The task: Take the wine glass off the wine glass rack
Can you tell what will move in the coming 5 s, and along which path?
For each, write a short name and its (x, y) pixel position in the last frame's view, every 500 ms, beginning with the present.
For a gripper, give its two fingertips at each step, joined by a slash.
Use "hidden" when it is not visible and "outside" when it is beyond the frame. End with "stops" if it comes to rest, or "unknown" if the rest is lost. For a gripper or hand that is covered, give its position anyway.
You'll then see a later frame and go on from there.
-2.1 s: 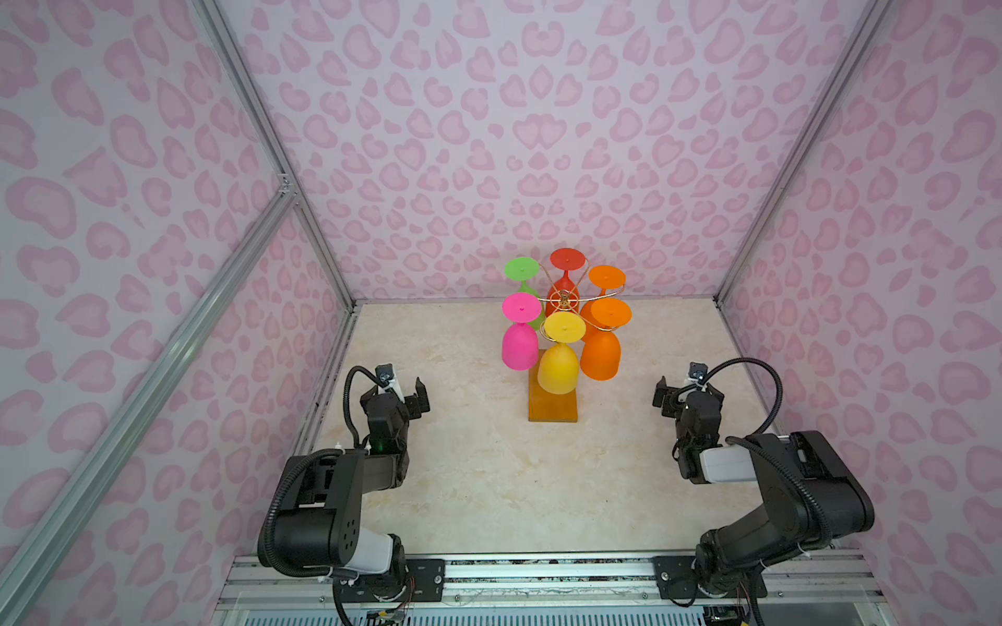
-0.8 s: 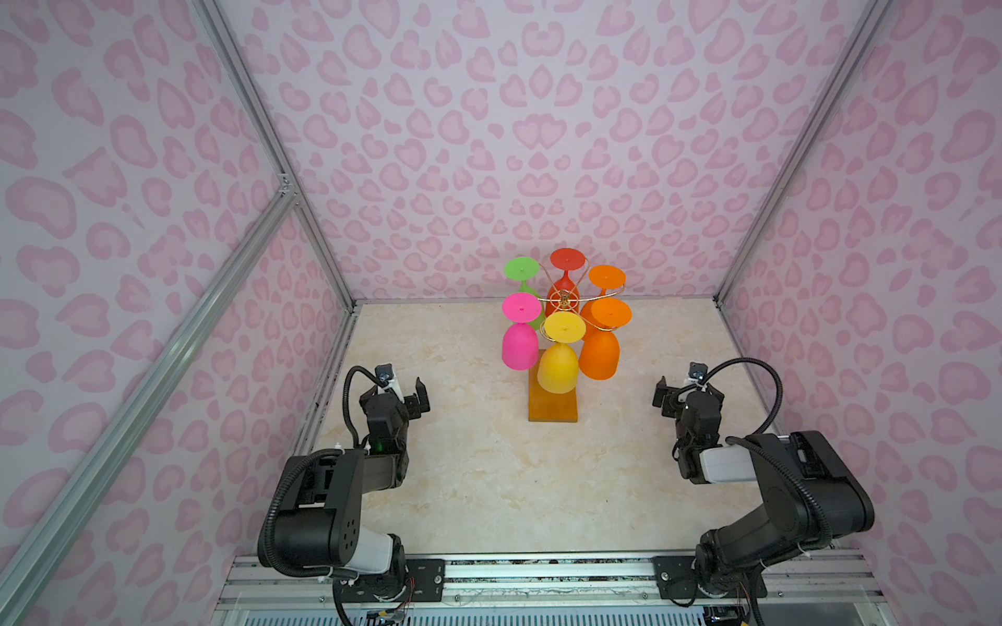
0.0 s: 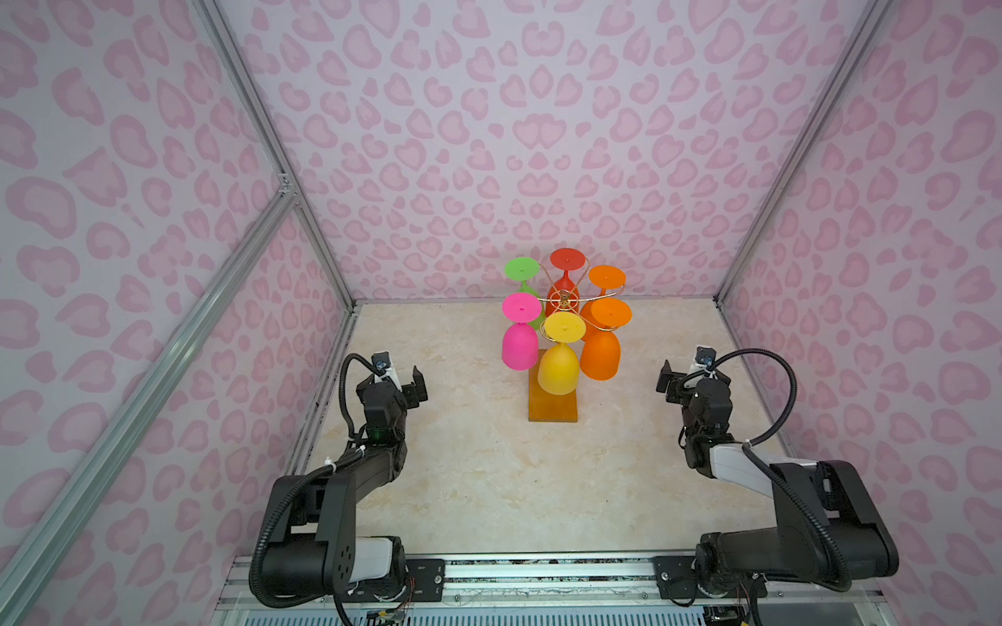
robot's left gripper: (376, 375)/(416, 368) (386, 343)/(429, 338) (418, 329)/(458, 330) (431, 324)/(468, 327) (434, 324)/(472, 327) (437, 326)/(474, 328) stops
robot's right gripper: (668, 362)/(709, 368) (673, 299)/(711, 306) (648, 263)/(660, 272) (623, 264)/(631, 273) (614, 264)/(623, 273) (611, 262)/(619, 269) (609, 268)/(613, 272) (610, 270)/(610, 271) (616, 262)/(616, 263) (625, 269)/(625, 269) (622, 275)/(622, 275)

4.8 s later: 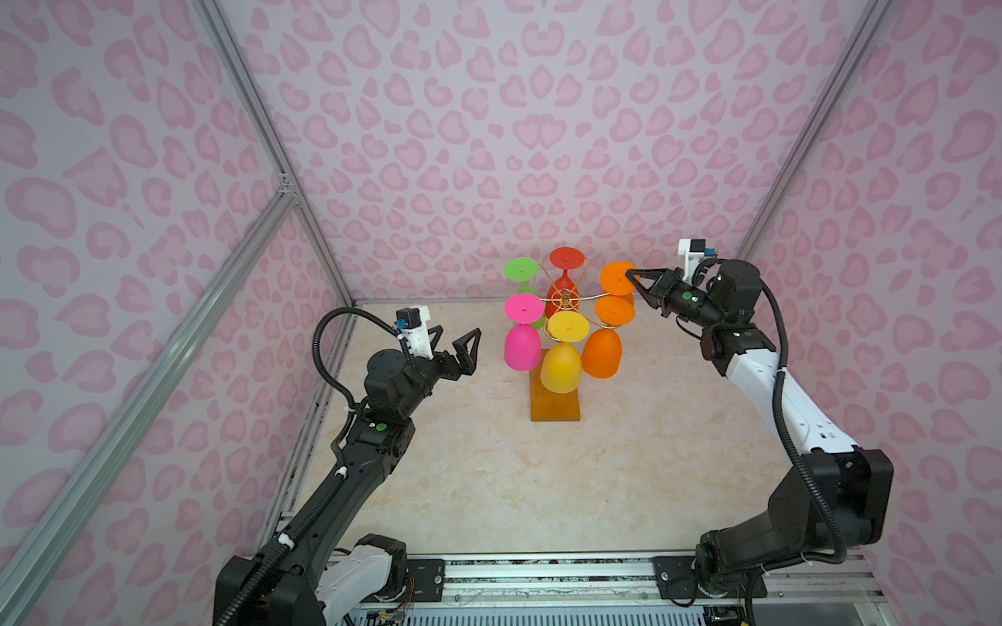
orange wine glass: (615, 293) (603, 294) (598, 280) (629, 268) (662, 253) (638, 240) (579, 245) (554, 252) (548, 252) (547, 253) (545, 261)
robot's left gripper: (442, 327)/(479, 331) (444, 328)/(480, 332) (444, 328)/(480, 332) (444, 328)/(480, 332) (445, 308)/(480, 312) (480, 272)/(504, 284) (511, 261)/(521, 274) (519, 259)/(522, 275) (521, 258)/(519, 269) (523, 267)/(522, 270) (523, 279)/(522, 280)
robot's right gripper: (627, 273)/(627, 273) (611, 271)/(611, 272) (607, 254)/(607, 255) (632, 246)/(632, 247) (686, 235)/(686, 236) (658, 232)/(658, 232) (613, 237)/(613, 237) (594, 243)/(593, 243) (596, 236)/(596, 236) (609, 228)/(603, 229) (629, 222)/(612, 226)

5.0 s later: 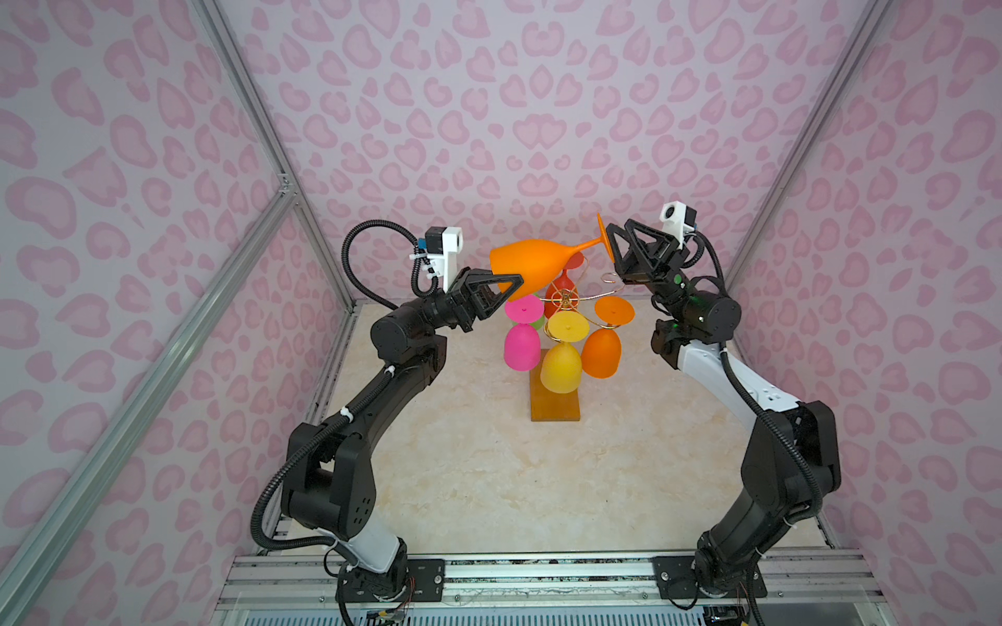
orange wine glass: (545, 261) (568, 304) (587, 387) (573, 425) (563, 444) (552, 452) (545, 459) stops
robot's left gripper: (523, 279)/(522, 280) (544, 323)/(543, 325) (570, 402)/(571, 404) (563, 447)/(564, 449) (558, 463)/(559, 465) (554, 468)/(555, 472) (551, 464)/(555, 476) (554, 437)/(565, 460) (512, 373)/(532, 396) (471, 324)/(504, 340) (480, 323)/(513, 339)
robot's right gripper: (629, 222)/(612, 226) (667, 231)/(657, 237) (669, 258)/(673, 266) (662, 269)/(666, 278) (657, 274)/(662, 283) (655, 277)/(660, 286) (656, 278)/(661, 287) (656, 277)/(661, 287) (643, 291)/(650, 300) (628, 303)/(635, 311) (623, 302)/(628, 308)

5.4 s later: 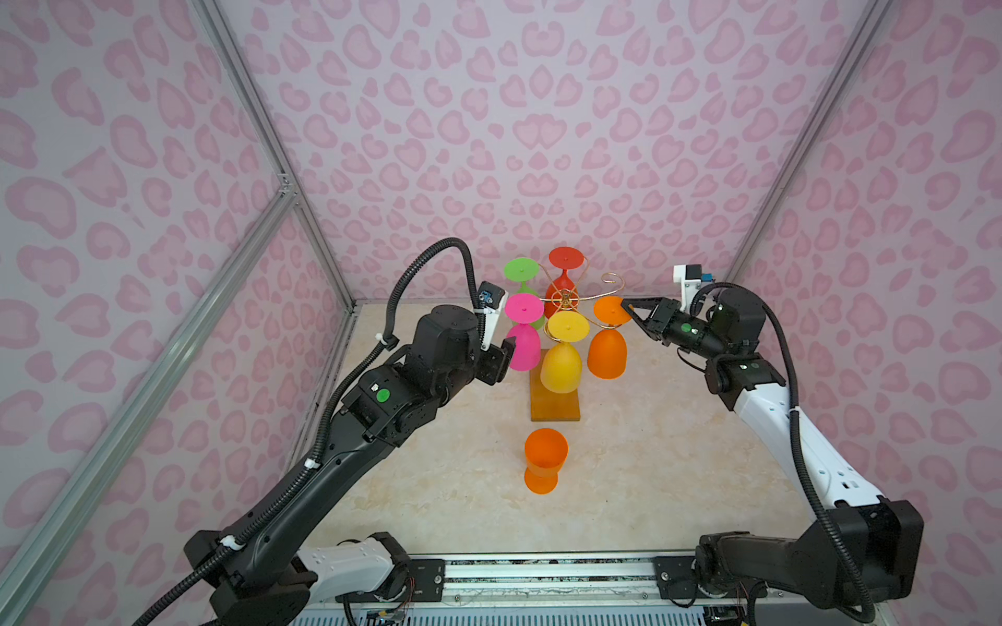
orange wine glass: (609, 340) (608, 324) (610, 321) (610, 326) (606, 332) (616, 324) (625, 316) (648, 305) (674, 282) (622, 269) (582, 264)
robot's left gripper: (481, 323)/(513, 339) (483, 326)/(516, 342) (483, 326)/(516, 343) (482, 327)/(515, 344) (475, 324)/(518, 344) (473, 325)/(516, 345) (473, 325)/(517, 345) (478, 321)/(522, 340) (510, 296)/(541, 313) (540, 292)/(555, 309) (526, 275)/(535, 291)
robot's right gripper: (622, 302)/(624, 305) (622, 297)/(622, 297) (627, 295)/(627, 296) (628, 306)/(628, 306) (621, 306)/(621, 306) (613, 295)/(613, 295) (624, 285)/(624, 285) (672, 284)/(672, 284) (719, 261)/(719, 261) (665, 251)/(665, 251) (626, 252)/(625, 252)

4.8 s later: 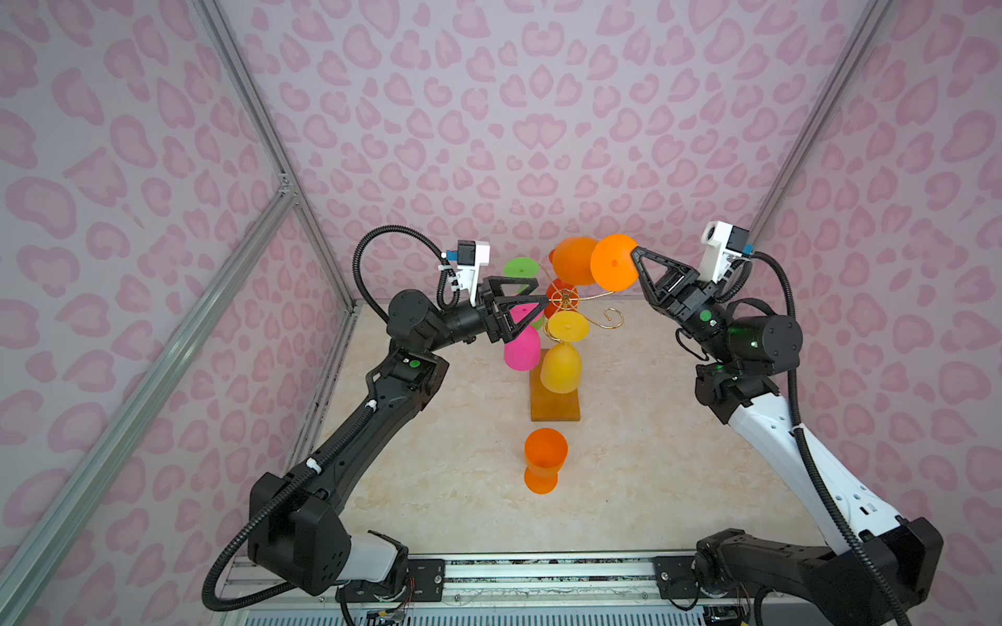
orange wine glass: (590, 261) (571, 268) (560, 270) (554, 268) (551, 271) (570, 291) (595, 313) (610, 351) (619, 398) (619, 434) (605, 442)
robot's left gripper: (536, 282)/(546, 299) (526, 277)/(535, 292) (527, 275)/(533, 290) (527, 278)/(529, 287) (529, 286)/(529, 290) (533, 298)/(533, 299) (562, 328)/(563, 330) (616, 375)/(617, 378) (626, 419)/(627, 422) (619, 443)/(620, 445) (610, 456)/(611, 458)
robot's right gripper: (635, 250)/(635, 250) (619, 254)/(618, 254) (606, 253)/(605, 253) (614, 247)/(613, 247) (617, 243)/(615, 243) (631, 239)/(616, 241) (692, 244)/(682, 246) (724, 284)/(729, 293) (733, 302)/(737, 313) (728, 306)/(732, 317) (726, 308)/(730, 319)

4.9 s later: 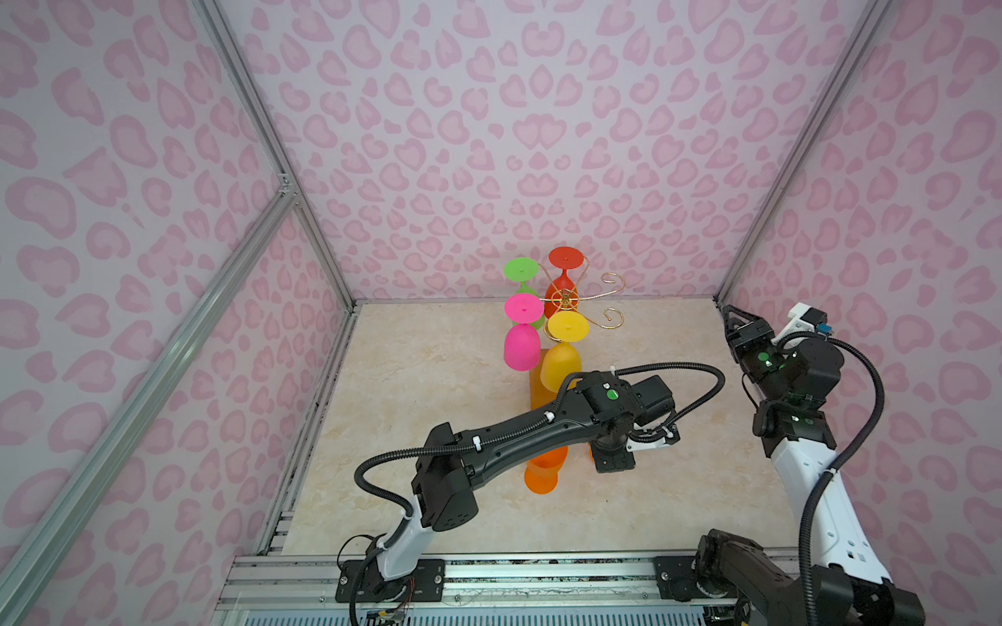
robot's left gripper: (611, 455)/(612, 457) (606, 462)/(607, 465) (604, 457)/(607, 475) (621, 420)/(629, 453) (612, 367)/(628, 403) (506, 308)/(541, 338) (468, 306)/(506, 324) stops
robot's right gripper: (727, 307)/(730, 318) (725, 308)/(729, 320) (725, 308)/(729, 320) (719, 300)/(723, 313) (666, 294)/(674, 302) (608, 305)/(617, 309) (578, 320)/(589, 323) (573, 321)/(582, 323) (574, 321)/(577, 322) (572, 316)/(572, 316) (578, 310)/(578, 310)

